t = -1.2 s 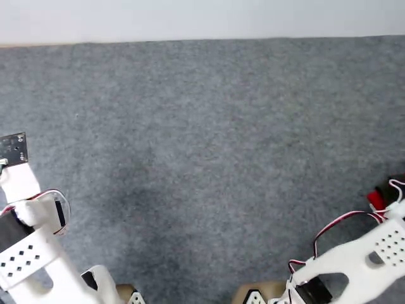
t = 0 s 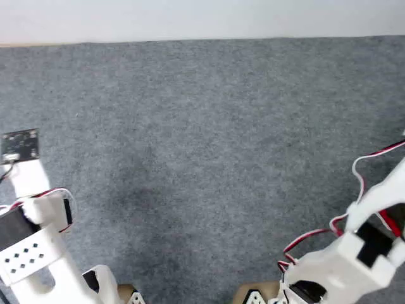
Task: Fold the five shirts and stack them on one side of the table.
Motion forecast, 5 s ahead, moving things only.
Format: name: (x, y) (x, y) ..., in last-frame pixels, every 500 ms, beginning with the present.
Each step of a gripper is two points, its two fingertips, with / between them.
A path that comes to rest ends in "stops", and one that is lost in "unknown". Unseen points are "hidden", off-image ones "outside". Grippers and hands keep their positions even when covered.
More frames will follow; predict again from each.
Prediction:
left gripper: (62, 212)/(52, 214) (91, 202)/(81, 204) (120, 193)/(110, 193) (127, 196)/(116, 196) (131, 197)/(122, 198) (128, 195)/(119, 196) (126, 202)/(117, 202) (116, 208)/(109, 208) (110, 209)/(103, 209) stops
right gripper: outside outside (301, 182)/(293, 184) (282, 200)/(274, 202) (270, 210)/(263, 211) (267, 212)/(260, 214) (268, 217)/(261, 219) (268, 221)/(261, 222) stops

